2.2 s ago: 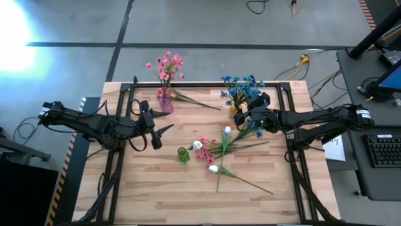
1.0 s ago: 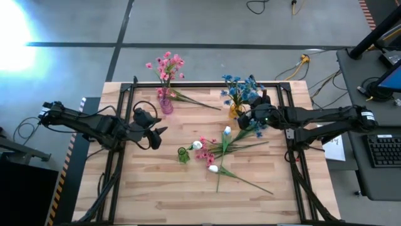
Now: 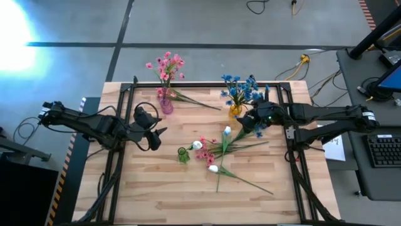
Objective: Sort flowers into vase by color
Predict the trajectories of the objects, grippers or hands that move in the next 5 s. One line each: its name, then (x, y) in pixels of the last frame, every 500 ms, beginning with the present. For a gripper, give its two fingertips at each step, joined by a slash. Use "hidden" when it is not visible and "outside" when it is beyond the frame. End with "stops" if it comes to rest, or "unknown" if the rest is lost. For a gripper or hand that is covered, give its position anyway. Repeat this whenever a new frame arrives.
robot's right gripper: (237, 119)/(245, 113) (240, 116)/(249, 109) (246, 119)/(255, 113) (255, 132)/(265, 126) (254, 140)/(264, 133) (253, 150)/(259, 140) (243, 156)/(245, 146) (236, 154)/(238, 144) (235, 155)/(235, 146) (236, 153)/(237, 144) (238, 152)/(239, 143)

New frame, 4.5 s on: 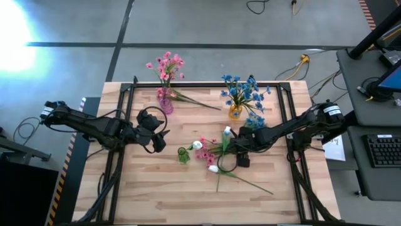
pink flower bunch: (222, 150) (222, 150) (222, 150) (220, 151) (219, 148) (218, 144) (223, 143) (225, 142) (228, 141) (234, 140) (235, 137)
white tulip: (224, 152) (224, 152) (224, 152) (223, 153) (221, 150) (220, 147) (224, 147) (225, 145) (228, 144) (232, 144) (231, 146)
robot's right gripper: (236, 153)/(237, 144) (238, 152)/(239, 143) (235, 152)/(236, 144) (235, 152)/(235, 148) (234, 148)/(234, 148) (230, 148)/(231, 148) (237, 147)/(237, 146) (238, 145)/(238, 145) (242, 142)/(242, 142) (252, 140)/(252, 140) (251, 133)/(251, 133)

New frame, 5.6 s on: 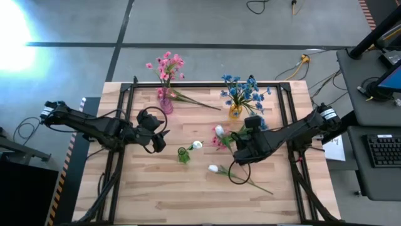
pink flower bunch: (237, 134) (232, 131) (223, 129) (221, 127) (218, 121) (215, 113) (196, 117) (177, 123) (171, 118) (166, 115) (164, 114)
white tulip: (230, 149) (226, 147) (222, 152) (232, 171) (235, 167) (237, 164) stops
robot's left gripper: (164, 122)/(169, 130) (164, 122)/(169, 130) (164, 122)/(169, 130) (164, 122)/(169, 130) (165, 122)/(169, 130) (166, 121)/(170, 129) (175, 114)/(178, 124) (183, 122)/(183, 136) (181, 108)/(184, 121) (185, 109)/(188, 123) (196, 108)/(198, 120)
robot's right gripper: (252, 133)/(252, 133) (248, 127)/(248, 127) (240, 127)/(240, 126) (240, 129)/(240, 128) (240, 126)/(240, 126) (240, 118)/(240, 118) (225, 122)/(225, 121) (198, 120)/(198, 120) (193, 115)/(193, 115) stops

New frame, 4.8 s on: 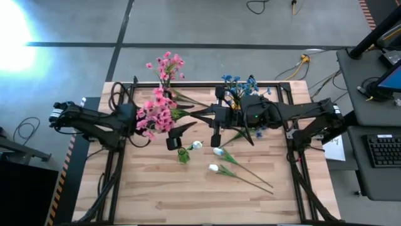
pink flower bunch: (165, 115) (162, 112) (159, 109) (154, 95) (151, 83) (154, 77) (153, 72) (157, 71) (160, 72) (163, 73) (163, 78)
robot's left gripper: (194, 107)/(196, 121) (195, 110)/(196, 113) (188, 103)/(188, 104) (170, 95)/(170, 95) (160, 85)/(160, 85) (162, 83)/(162, 83) (161, 77)/(161, 77) (163, 76)/(163, 76) (166, 77)/(166, 77) (167, 80)/(167, 80) (167, 84)/(167, 84)
robot's right gripper: (192, 114)/(192, 114) (192, 114)/(192, 114) (193, 111)/(195, 102) (202, 111)/(206, 97) (212, 114)/(216, 101) (220, 120)/(223, 107) (228, 128)/(231, 115) (229, 134)/(230, 121) stops

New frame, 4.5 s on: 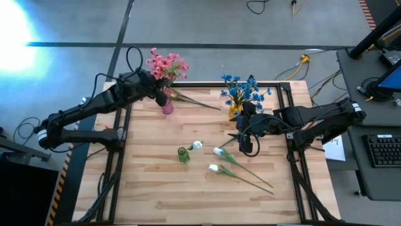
pink flower bunch: (163, 73) (163, 78) (163, 82) (163, 86) stops
robot's left gripper: (167, 80)/(167, 80) (167, 84)/(167, 84) (167, 88)/(167, 88) (167, 92)/(167, 92) (167, 92)/(167, 92) (165, 90)/(169, 94) (159, 90)/(165, 97) (156, 94)/(162, 101) (159, 110)/(163, 116) (158, 117)/(162, 123) (159, 123)/(162, 128)
robot's right gripper: (228, 134)/(230, 121) (228, 133)/(230, 121) (228, 133)/(230, 121) (227, 133)/(229, 121) (227, 133)/(229, 121) (227, 133)/(229, 121) (227, 133)/(228, 120) (228, 133)/(231, 122) (240, 141)/(245, 133) (248, 146)/(254, 139) (244, 161)/(249, 153)

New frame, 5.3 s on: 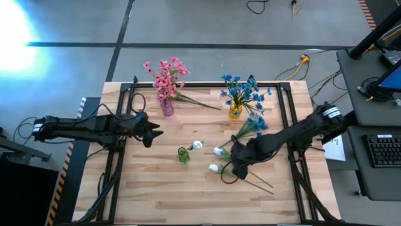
white tulip: (237, 164) (237, 164) (237, 164) (237, 161) (238, 144) (239, 124) (234, 112) (220, 113) (215, 113) (202, 108) (173, 102)
robot's left gripper: (160, 127)/(163, 132) (159, 128)/(162, 133) (159, 128)/(163, 133) (162, 125)/(164, 131) (165, 119)/(166, 127) (168, 107)/(169, 118) (193, 106)/(193, 119) (212, 105)/(212, 118) (210, 110)/(210, 111) (208, 112)/(208, 112) (182, 107)/(182, 107)
robot's right gripper: (238, 167)/(243, 158) (234, 167)/(238, 159) (232, 165)/(234, 160) (234, 158)/(234, 158) (235, 143)/(235, 142) (232, 126)/(232, 125) (227, 107)/(227, 107) (213, 112)/(213, 112) (210, 110)/(210, 110) (209, 111)/(211, 103) (215, 111)/(219, 98)

